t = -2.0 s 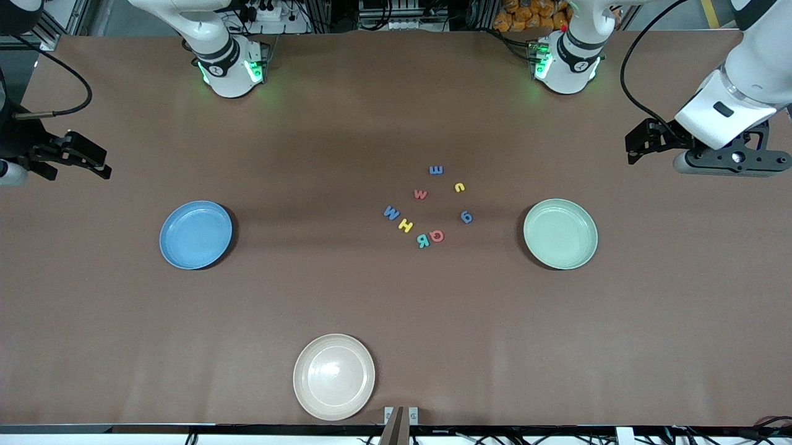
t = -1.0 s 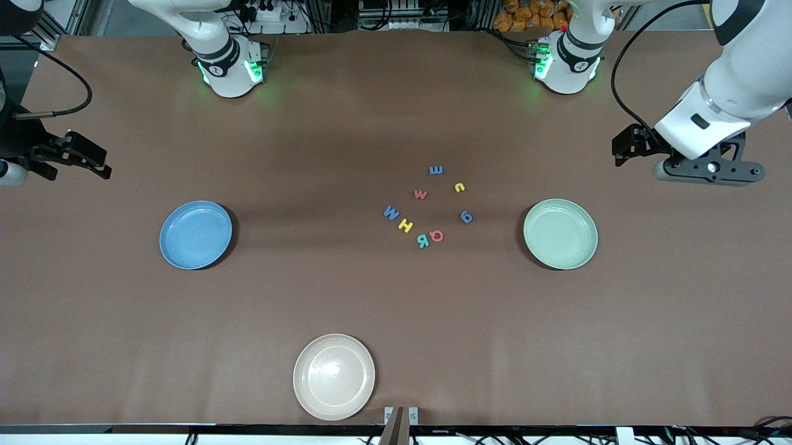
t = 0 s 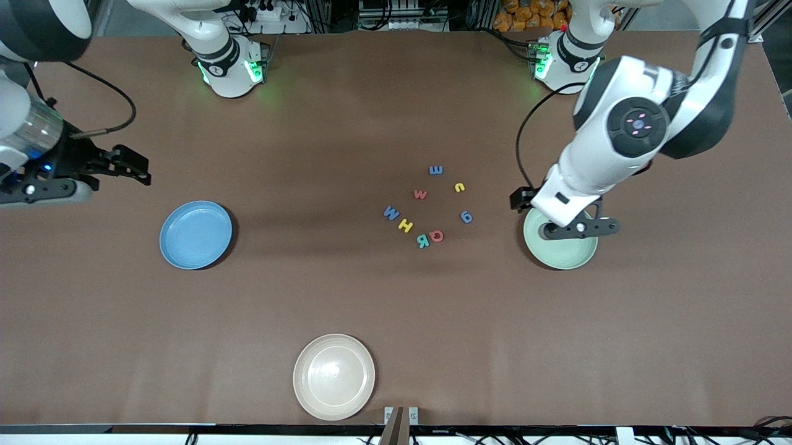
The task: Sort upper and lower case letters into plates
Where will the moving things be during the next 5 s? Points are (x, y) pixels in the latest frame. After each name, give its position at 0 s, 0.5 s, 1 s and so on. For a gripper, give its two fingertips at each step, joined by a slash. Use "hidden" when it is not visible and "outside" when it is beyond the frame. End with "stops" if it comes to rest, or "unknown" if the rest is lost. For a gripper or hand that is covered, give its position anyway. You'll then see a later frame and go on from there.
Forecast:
robot's left gripper: (520, 210)/(562, 206) (482, 231)/(520, 223) (464, 252)/(495, 236) (445, 251)/(467, 228) (434, 254)/(443, 225) (435, 253)/(441, 224) (432, 250)/(436, 224) (431, 249)/(436, 226) (431, 248)/(438, 226) (433, 243)/(439, 229) (437, 245)/(443, 232)
robot's right gripper: (102, 186)/(149, 181) (158, 196)/(200, 194) (230, 200)/(267, 206) (305, 205)/(336, 216) (317, 205)/(347, 218) (322, 205)/(352, 217) (327, 204)/(357, 216) (330, 204)/(360, 216) (343, 202)/(373, 212) (358, 198)/(387, 209) (362, 194)/(390, 207)

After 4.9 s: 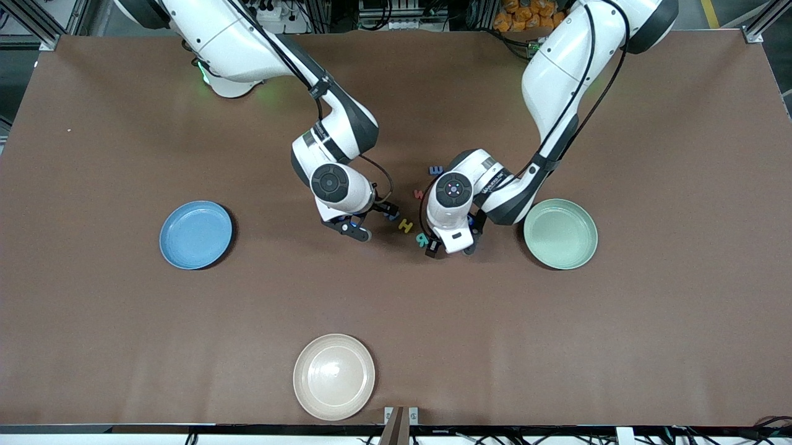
robot's left gripper: (435, 244)/(440, 230) (447, 246)/(452, 235) (453, 245)/(459, 234) (492, 246)/(500, 235) (538, 250)/(547, 240) (547, 242)/(560, 227) (542, 246)/(565, 222) (546, 257)/(572, 235) (546, 267)/(573, 244) (542, 273)/(568, 249) (534, 272)/(558, 248)
robot's right gripper: (359, 197)/(388, 209) (369, 188)/(398, 200) (387, 180)/(417, 188) (399, 186)/(429, 190) (404, 194)/(432, 195) (404, 196)/(432, 198) (406, 196)/(430, 198) (407, 195)/(429, 197) (414, 195)/(426, 196) (406, 199)/(419, 200) (352, 201)/(367, 202)

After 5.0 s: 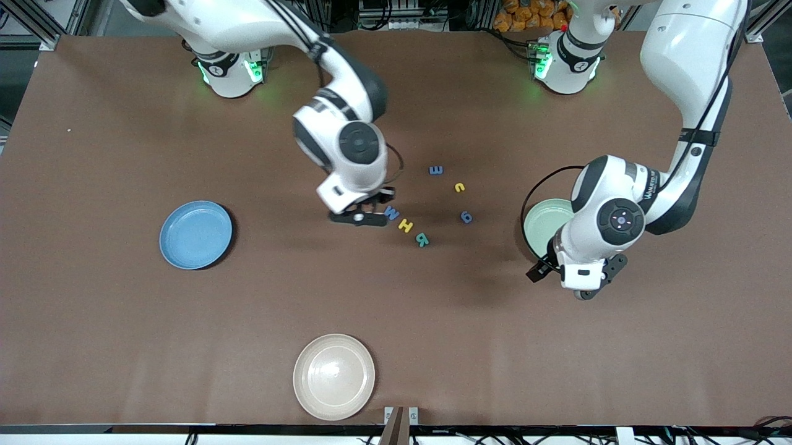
robot's left gripper: (535, 272)/(559, 248) (499, 277)/(519, 248) (462, 287)/(479, 259) (435, 287)/(454, 262) (415, 279)/(437, 259) (407, 256)/(431, 236) (410, 247)/(434, 228) (413, 245)/(435, 228) (417, 243)/(430, 233) (419, 242)/(427, 236) (438, 257)/(446, 250)
robot's right gripper: (356, 201)/(370, 203) (249, 209)/(265, 208) (189, 224)/(204, 220) (192, 226)/(205, 220) (177, 232)/(205, 218) (165, 229)/(198, 212) (158, 220)/(196, 205) (113, 196)/(159, 183) (113, 187)/(159, 175) (121, 187)/(166, 174) (160, 178)/(206, 171)

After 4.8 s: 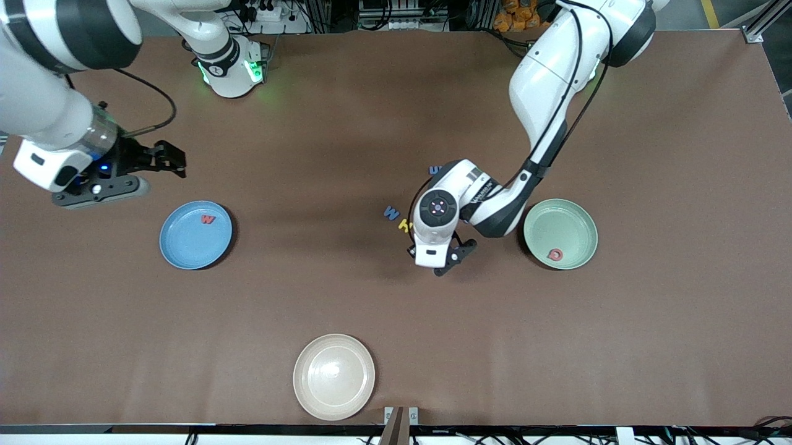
robot's left gripper: (425, 248)/(433, 242) (471, 263)/(479, 257) (548, 260)/(557, 253) (558, 239)/(567, 233) (551, 242)/(573, 226) (551, 248)/(577, 229) (556, 254)/(582, 234) stops
robot's right gripper: (138, 183)/(183, 174) (211, 164)/(256, 161) (329, 147)/(369, 144) (391, 155)/(425, 152) (417, 166)/(447, 166) (423, 173)/(451, 174) (422, 175)/(449, 176) (423, 176)/(447, 177) (424, 176)/(445, 177) (425, 174)/(446, 175) (431, 172)/(444, 172)

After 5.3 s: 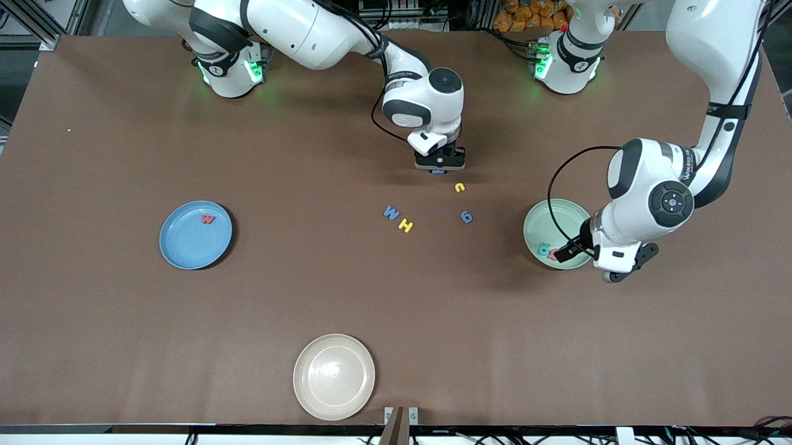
blue letter m: (438, 171) (432, 176) hidden hidden hidden hidden (208, 230) stops
robot's left gripper: (560, 255)/(587, 235) (560, 255)/(587, 235) (561, 257)/(588, 237) (537, 270)/(565, 250) (482, 272)/(508, 250) (431, 267)/(446, 239) (411, 256)/(426, 229) (393, 234)/(411, 209) (399, 234)/(416, 209) (400, 233)/(413, 213) (403, 230)/(409, 220)
robot's right gripper: (431, 171)/(444, 171) (425, 175)/(438, 176) (386, 184)/(401, 184) (265, 192)/(282, 189) (171, 214)/(186, 207) (177, 223)/(190, 216) (164, 228)/(194, 211) (130, 223)/(167, 205) (108, 211)/(151, 192) (89, 201)/(138, 187) (81, 195)/(132, 191)

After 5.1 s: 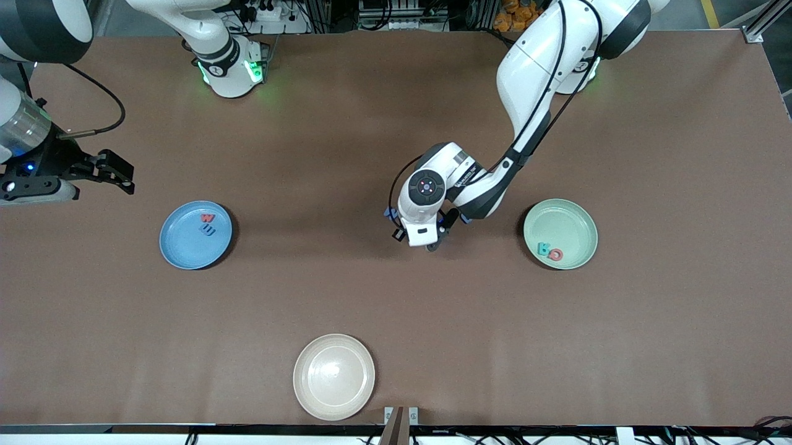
yellow letter H: hidden hidden hidden (504, 244) (517, 240) hidden (546, 226) stops
robot's left gripper: (404, 230)/(410, 220) (410, 233)/(416, 223) (429, 242)/(436, 233) (480, 249)/(489, 240) (534, 239)/(544, 232) (540, 230)/(559, 217) (549, 241)/(576, 224) (558, 254)/(587, 238) (561, 257)/(591, 241) stops
robot's right gripper: (81, 195)/(131, 191) (81, 193)/(131, 189) (85, 194)/(135, 189) (162, 199)/(207, 186) (275, 184)/(318, 176) (377, 176)/(416, 176) (431, 196)/(463, 193) (439, 197)/(467, 192) (448, 194)/(471, 189) stops

